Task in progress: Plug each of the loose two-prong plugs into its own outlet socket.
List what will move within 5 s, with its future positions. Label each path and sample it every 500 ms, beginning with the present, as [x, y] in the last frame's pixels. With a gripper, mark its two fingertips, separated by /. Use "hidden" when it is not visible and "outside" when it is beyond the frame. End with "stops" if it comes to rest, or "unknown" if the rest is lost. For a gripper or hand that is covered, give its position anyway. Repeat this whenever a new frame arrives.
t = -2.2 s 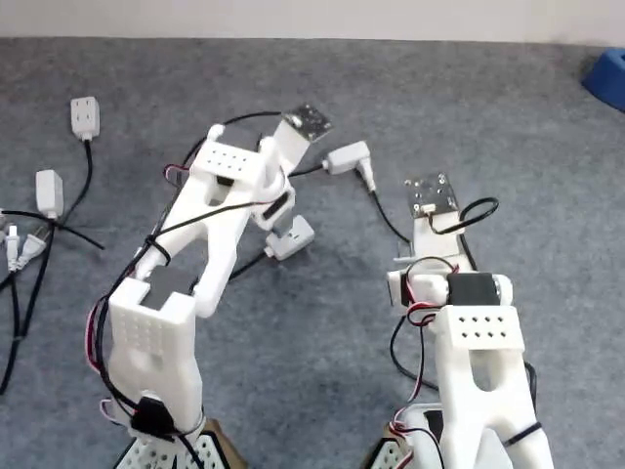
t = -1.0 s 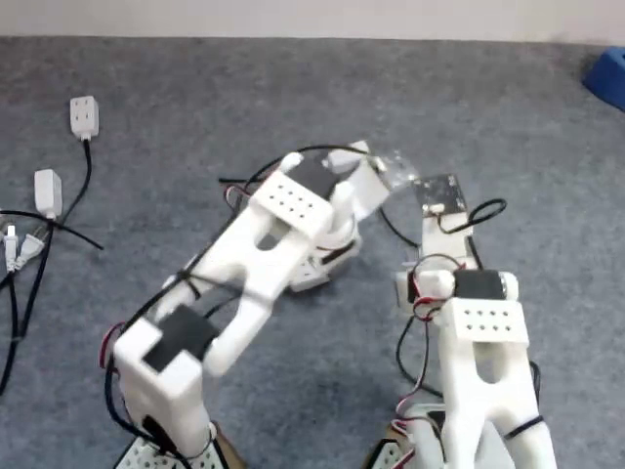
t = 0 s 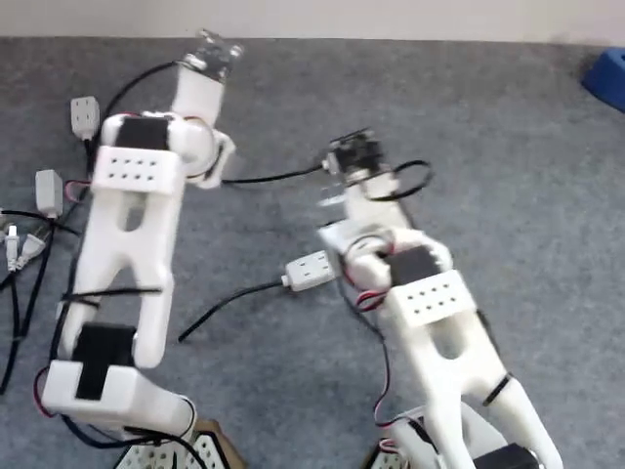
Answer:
white two-prong plug: [340, 198] [303, 219] [310, 218] [303, 229] [291, 245] [293, 250] [301, 257] hidden [323, 254] [327, 262] [327, 263]
left gripper: [186, 162]/[221, 186] [181, 137]/[241, 148] [218, 190]/[271, 210] [240, 218]/[283, 242] [251, 230]/[284, 252] [256, 244]/[284, 264] [250, 251]/[278, 268] [199, 243]/[238, 259] [143, 264]/[183, 273] [109, 279]/[148, 284] [93, 287]/[131, 291]
right gripper: [337, 216]/[350, 202] [300, 241]/[317, 234] [305, 240]/[324, 233] [295, 254]/[313, 246] [280, 271]/[297, 262] [288, 265]/[306, 256] [300, 263]/[317, 253] [312, 258]/[323, 246] [317, 252]/[321, 239] [327, 266]/[326, 251] [329, 267]/[326, 252]

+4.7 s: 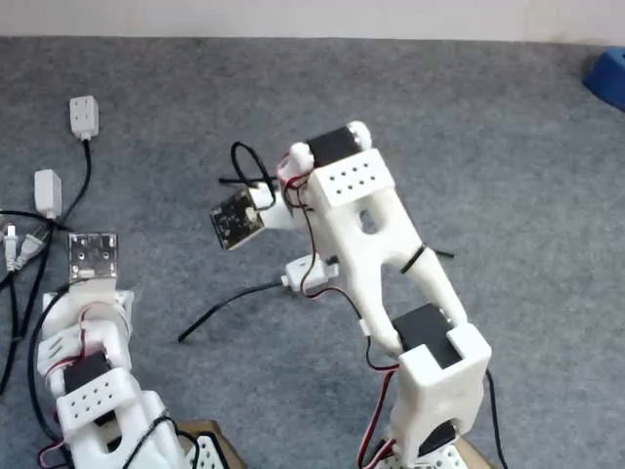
left gripper: [102, 283]/[140, 287] [88, 290]/[126, 294] [85, 291]/[123, 295] [85, 291]/[123, 295] [85, 291]/[123, 295] [85, 291]/[123, 295] [85, 291]/[123, 295] [85, 291]/[123, 295] [109, 281]/[152, 288] [168, 265]/[213, 281] [266, 260]/[298, 298]
right gripper: [331, 271]/[328, 256] [328, 264]/[325, 249] [327, 265]/[324, 251] [327, 267]/[324, 252] [329, 266]/[325, 251] [331, 266]/[327, 252] [330, 268]/[326, 253] [319, 273]/[318, 255] [356, 228]/[373, 211] [438, 183]/[474, 175] [485, 277]/[511, 276]

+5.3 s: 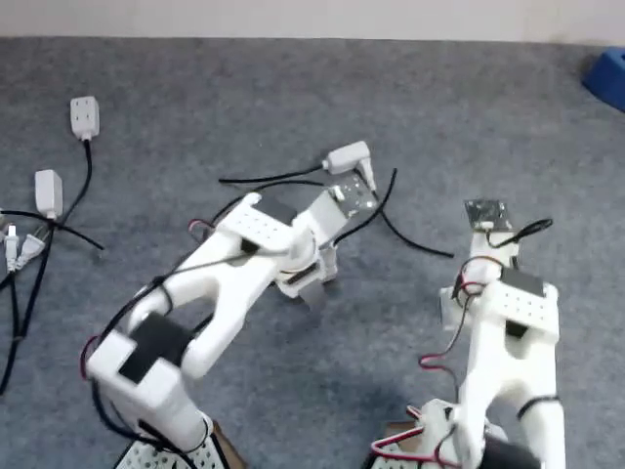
white outlet socket: [313, 268] hidden hidden hidden [347, 186] [351, 191] [340, 168] [329, 158] stops
white two-prong plug: [329, 257] hidden hidden hidden [368, 188] [372, 203] [360, 181] [346, 174] stops
white outlet socket: [347, 157] [347, 157] [347, 157] [347, 157] [347, 157] [350, 155] [355, 143] [356, 138] stops
white two-prong plug: [366, 173] [366, 173] [366, 173] [366, 173] [366, 173] [368, 171] [371, 162] [371, 157] stops
left gripper: [296, 264]/[318, 309] [293, 254]/[304, 273] [307, 198]/[317, 215] [302, 168]/[314, 187] [288, 163]/[306, 190] [294, 180]/[318, 221] [276, 160]/[300, 187] [185, 142]/[210, 163] [53, 162]/[82, 172] [31, 187]/[58, 195] [8, 213]/[33, 217]
right gripper: [449, 324]/[475, 319] [446, 331]/[473, 325] [434, 346]/[460, 338] [427, 352]/[453, 343] [439, 350]/[466, 342] [482, 342]/[508, 341] [449, 357]/[477, 349] [440, 361]/[466, 350] [418, 364]/[443, 350] [412, 369]/[436, 353] [405, 374]/[429, 357]

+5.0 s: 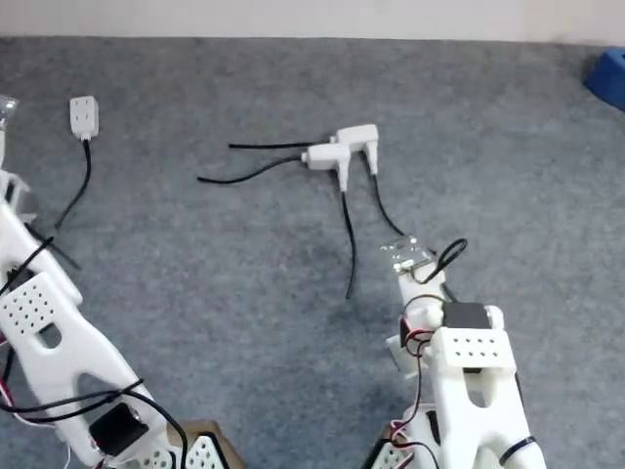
white outlet socket: hidden hidden hidden hidden hidden hidden hidden hidden hidden [289, 307] [285, 290]
left gripper: [8, 213]/[33, 217] [35, 208]/[59, 210] [50, 205]/[74, 205] [44, 200]/[67, 200] [26, 175]/[43, 175] [7, 149]/[18, 149] [63, 141]/[78, 149] [199, 240]/[208, 260] [264, 319]/[264, 343] [268, 304]/[268, 331] [241, 266]/[243, 294]
right gripper: [405, 374]/[429, 357] [403, 375]/[426, 357] [401, 375]/[425, 358] [401, 375]/[425, 358] [401, 375]/[425, 358] [401, 375]/[425, 358] [413, 373]/[438, 358] [433, 370]/[459, 359] [440, 369]/[467, 361] [438, 369]/[465, 360] [434, 370]/[460, 359]

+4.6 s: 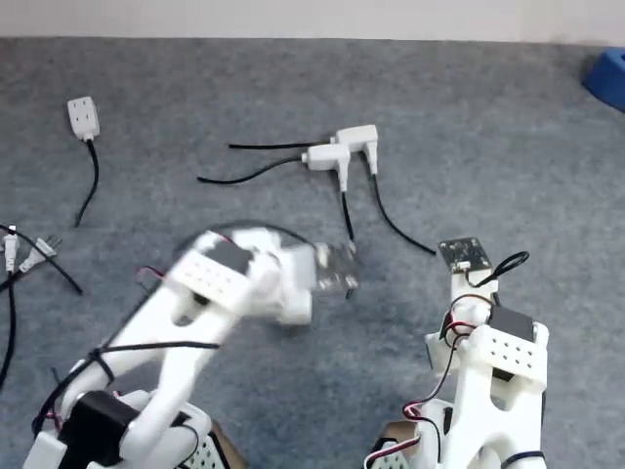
white outlet socket: [289, 307] [284, 286] [285, 299] [286, 311] stops
white two-prong plug: [39, 253] [39, 253] [39, 253] [39, 253] [39, 253] [39, 253] [33, 248] [22, 239] [21, 235] stops
left gripper: [269, 296]/[270, 323] [234, 258]/[237, 287] [248, 266]/[251, 292] [245, 251]/[251, 276] [85, 224]/[97, 234] [0, 238]/[16, 235] [0, 245]/[16, 241] [0, 235]/[14, 236] [57, 201]/[70, 205] [127, 160]/[141, 168] [325, 241]/[327, 254]
right gripper: [437, 369]/[464, 360] [433, 370]/[460, 359] [432, 370]/[458, 359] [431, 370]/[457, 359] [429, 370]/[455, 358] [428, 370]/[454, 358] [427, 370]/[453, 358] [426, 370]/[452, 358] [445, 367]/[471, 360] [468, 362]/[494, 362] outside

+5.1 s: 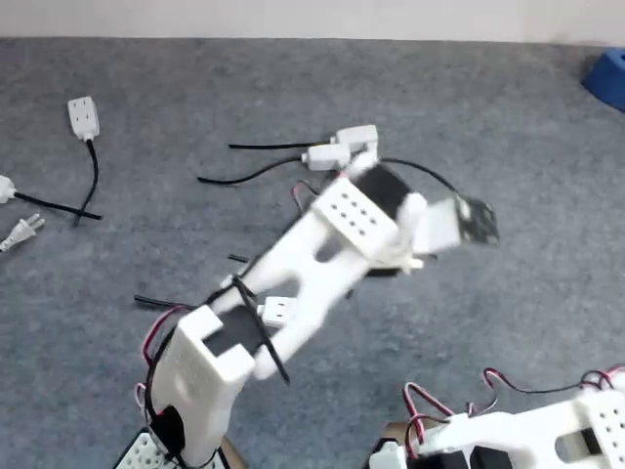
left gripper: [371, 264]/[370, 278] [376, 275]/[377, 294] [274, 242]/[285, 261] [104, 235]/[123, 241] [2, 231]/[26, 229] outside outside outside outside outside outside
right gripper: outside outside [539, 372]/[555, 362] [446, 350]/[454, 325] [392, 339]/[394, 305] [395, 343]/[393, 311] [388, 349]/[388, 317] [378, 352]/[381, 322] [380, 347]/[383, 323] [387, 344]/[389, 322] [394, 341]/[395, 322]

